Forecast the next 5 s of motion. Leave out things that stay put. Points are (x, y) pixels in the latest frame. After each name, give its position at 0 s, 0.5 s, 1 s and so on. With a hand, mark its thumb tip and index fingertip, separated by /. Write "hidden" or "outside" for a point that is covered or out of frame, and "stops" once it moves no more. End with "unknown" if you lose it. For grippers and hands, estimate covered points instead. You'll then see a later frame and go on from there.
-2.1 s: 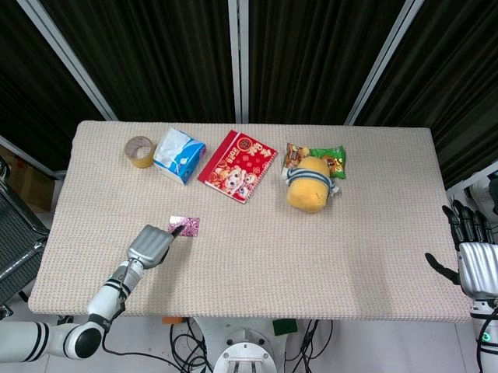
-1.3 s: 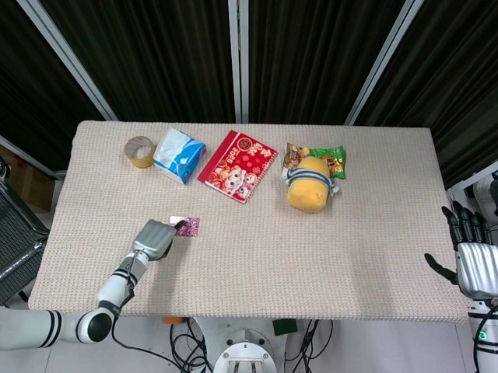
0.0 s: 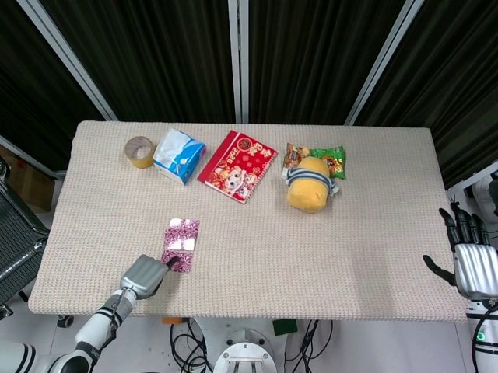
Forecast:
pink patterned playing card: (180, 239) (181, 238) (181, 238) (171, 237) (149, 234) (140, 234) hidden (138, 234) stops
left robot hand: (161, 281)/(178, 259) (163, 278)/(179, 254) (169, 260)/(184, 236) (162, 258)/(177, 234) (140, 256)/(154, 232) (134, 251)/(147, 227) (158, 249)/(174, 213) (171, 247)/(188, 211) (177, 241)/(191, 211) (179, 240)/(190, 214) (179, 240)/(187, 218)

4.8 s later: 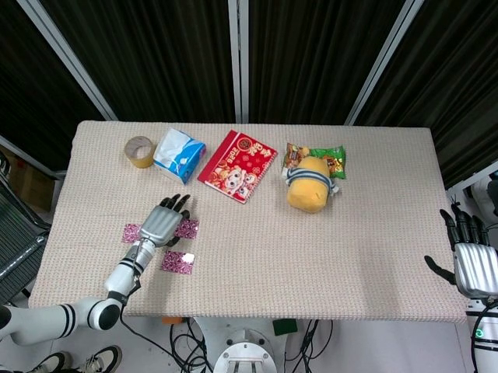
pink patterned playing card: (183, 228) (181, 232) (163, 254) (170, 261) stops
left robot hand: (180, 239)/(188, 216) (177, 242)/(186, 221) (161, 263)/(170, 243) (166, 271)/(175, 250) (172, 270)/(181, 251) (168, 272)/(178, 252) (166, 273)/(180, 246) (144, 248)/(155, 222) (140, 244)/(150, 217) (138, 244)/(145, 221) (138, 242)/(143, 222)

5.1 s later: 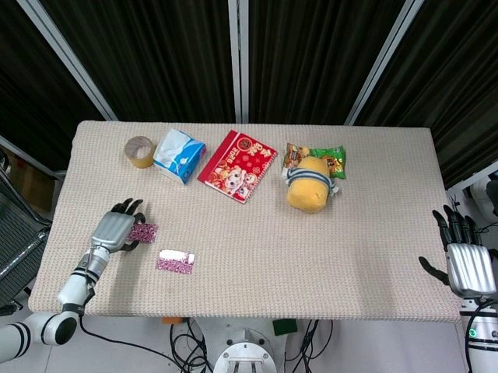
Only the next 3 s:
pink patterned playing card: (142, 232) (156, 245) (168, 260) (173, 261) stops
left robot hand: (138, 242)/(143, 222) (152, 254)/(158, 235) (162, 269)/(168, 251) (166, 269)/(172, 250) (166, 269)/(173, 249) (165, 272)/(175, 247) (164, 269)/(176, 239)

